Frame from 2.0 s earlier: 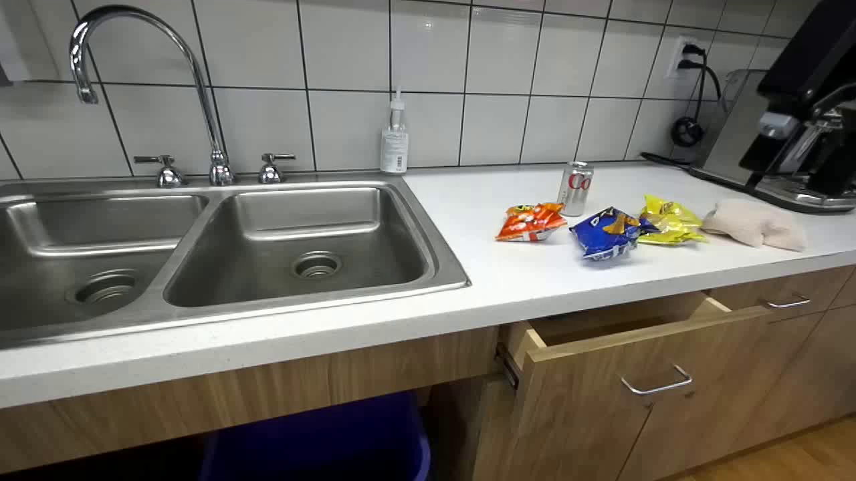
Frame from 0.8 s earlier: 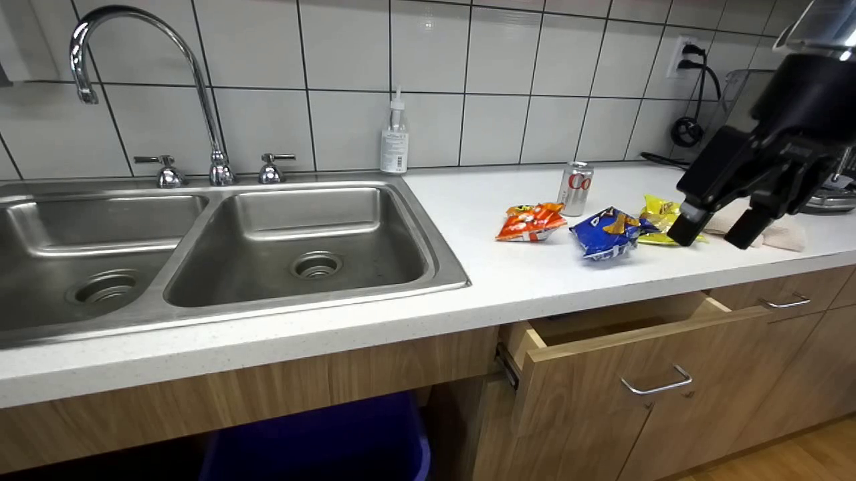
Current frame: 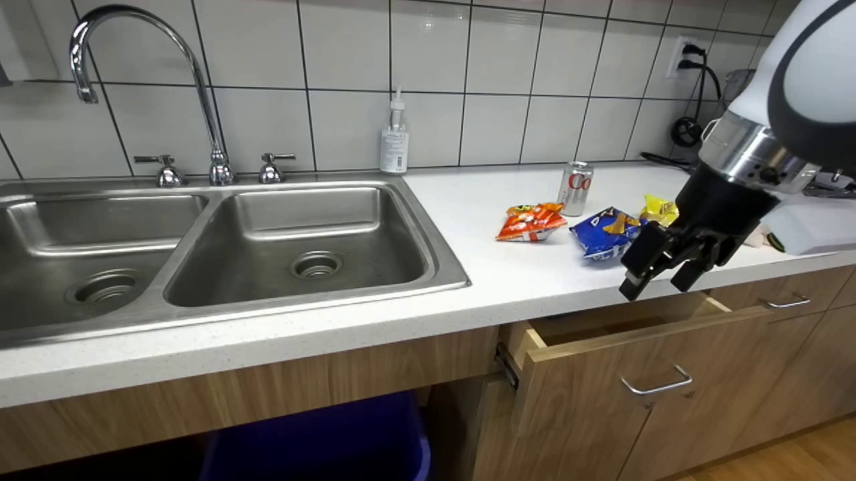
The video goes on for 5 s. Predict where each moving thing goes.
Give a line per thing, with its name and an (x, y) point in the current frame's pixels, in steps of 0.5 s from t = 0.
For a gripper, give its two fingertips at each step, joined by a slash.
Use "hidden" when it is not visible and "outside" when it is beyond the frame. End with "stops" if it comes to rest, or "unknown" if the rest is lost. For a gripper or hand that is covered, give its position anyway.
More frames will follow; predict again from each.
wooden drawer: (626, 358) (626, 358) (626, 358) (626, 358) (626, 358) (630, 361) (645, 373) (659, 382) (671, 389) stops
gripper: (673, 286)/(628, 296) (661, 296)/(619, 310) (654, 302)/(611, 315) (645, 313)/(600, 325) (648, 323)/(602, 336) (652, 327)/(605, 340) (672, 343)/(623, 357) (713, 375)/(662, 394) (712, 367)/(659, 386) (721, 315)/(664, 329) (701, 239)/(645, 242)

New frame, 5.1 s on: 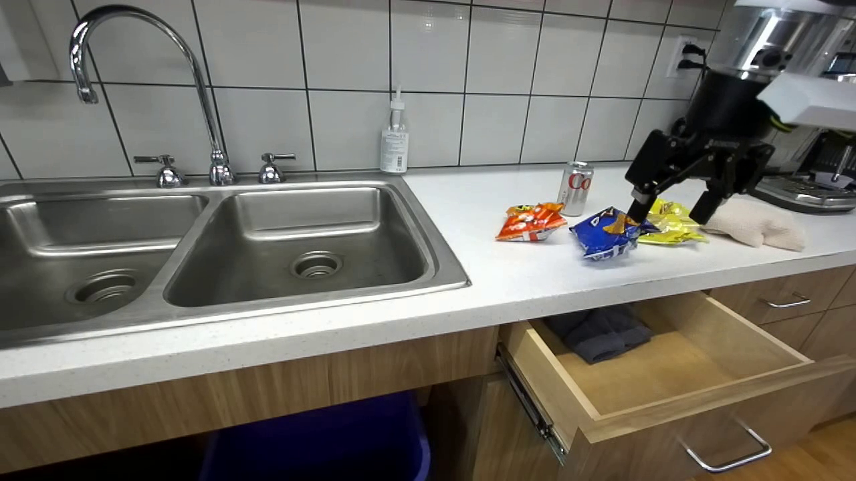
blue chip bag: (609, 234) (609, 234) (609, 234) (609, 234) (609, 234) (615, 237) (626, 243) (637, 249) (642, 251) stops
gripper: (692, 219)/(637, 220) (664, 182)/(614, 180) (636, 187)/(590, 186) (622, 209)/(580, 210) (629, 218)/(587, 221) (636, 226)/(595, 230) (654, 235)/(612, 240) (674, 248)/(631, 254) (682, 261)/(640, 271) (682, 266)/(641, 277) (690, 209)/(648, 217)

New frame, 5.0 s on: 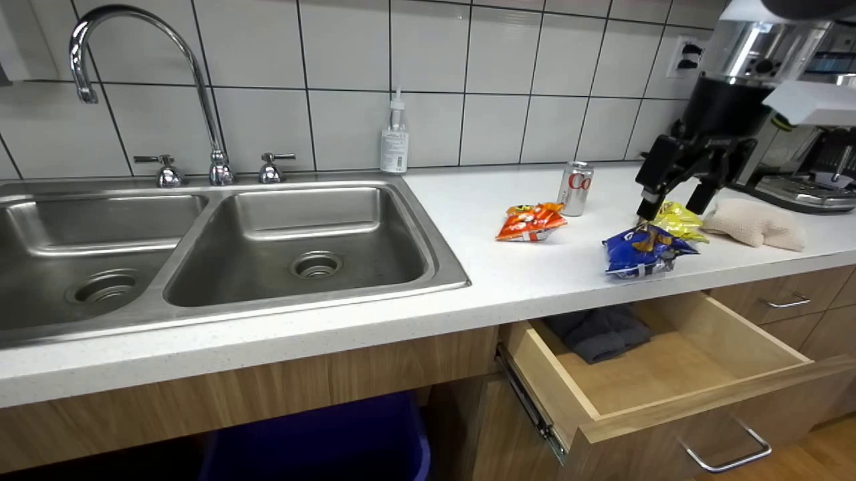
blue chip bag: (645, 251) (645, 251) (645, 251) (645, 251) (647, 254) (649, 257) (657, 287) (655, 341) (651, 366) stops
gripper: (690, 209)/(648, 217) (679, 185)/(636, 190) (636, 205)/(596, 209) (616, 224)/(578, 228) (630, 227)/(590, 231) (657, 237)/(616, 242) (676, 249)/(634, 256) (693, 275)/(653, 288) (697, 263)/(657, 276) stops

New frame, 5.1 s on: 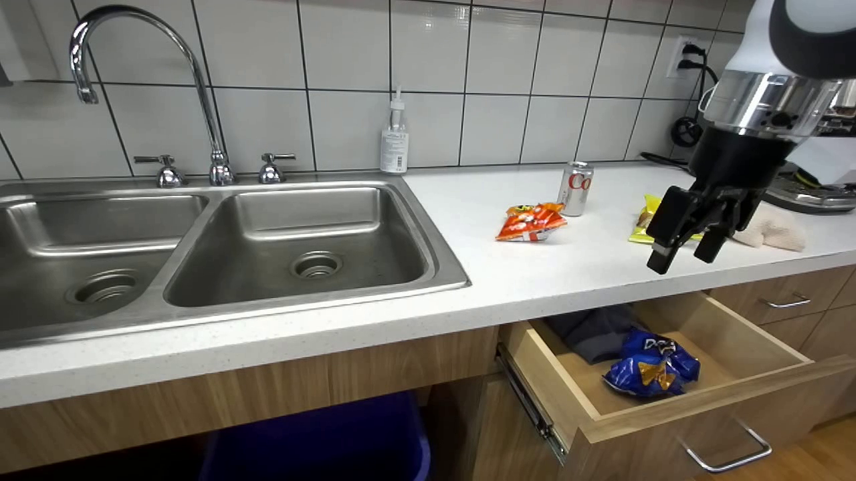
gripper: (698, 258)/(658, 270) (698, 258)/(658, 270) (677, 225)/(635, 234) (664, 197)/(620, 199) (668, 188)/(623, 187) (676, 182)/(632, 180) (679, 191)/(636, 190) (679, 204)/(637, 205) (678, 212)/(636, 213) (670, 218)/(628, 220) (670, 222)/(627, 224)

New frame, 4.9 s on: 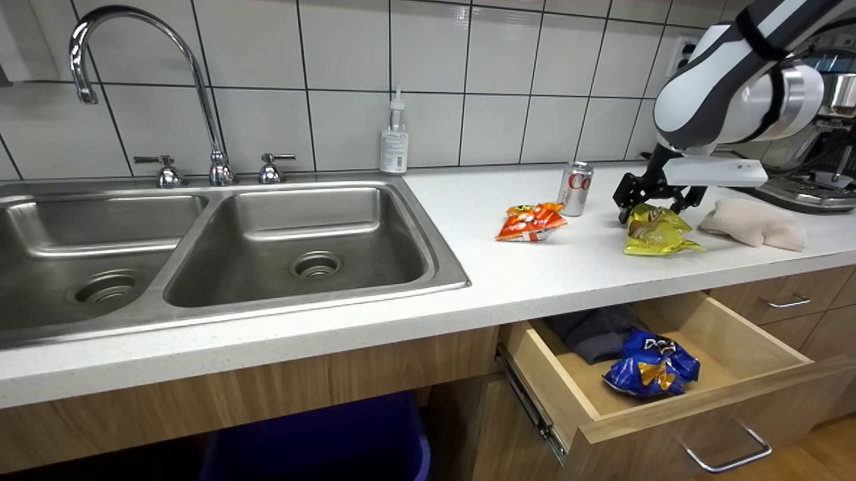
yellow chip bag: (659, 232) (675, 244) (698, 279) (703, 323) stops
gripper: (668, 221)/(625, 223) (685, 227)/(640, 229) (717, 241)/(669, 245) (744, 250)/(700, 260) (743, 236)/(701, 247) (724, 233)/(683, 245) (698, 218)/(656, 227) (659, 197)/(619, 206) (611, 178)/(573, 185) (569, 185)/(534, 191) (546, 196)/(513, 202)

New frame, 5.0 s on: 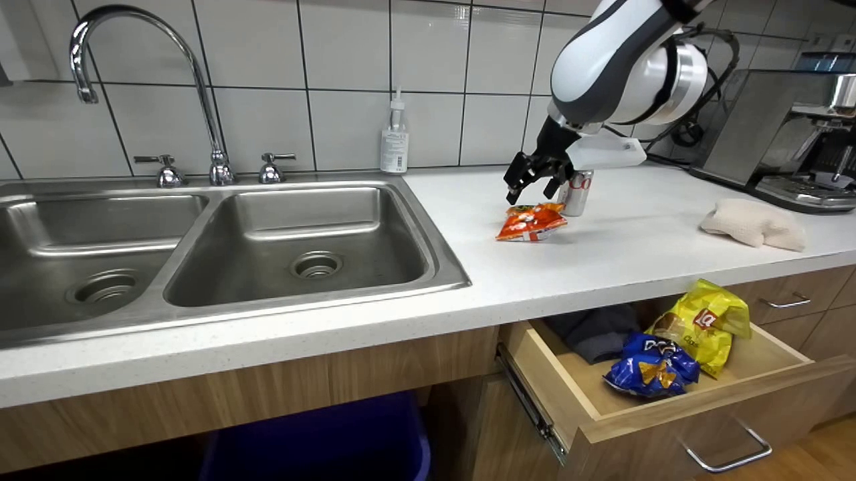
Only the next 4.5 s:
gripper: (546, 196)/(513, 202) (537, 204)/(505, 210) (533, 209)/(501, 216) (536, 209)/(505, 217) (548, 203)/(516, 211) (567, 216)/(534, 226) (563, 201)/(530, 210) (551, 185)/(518, 193) (541, 200)/(509, 208) (543, 213)/(511, 221)

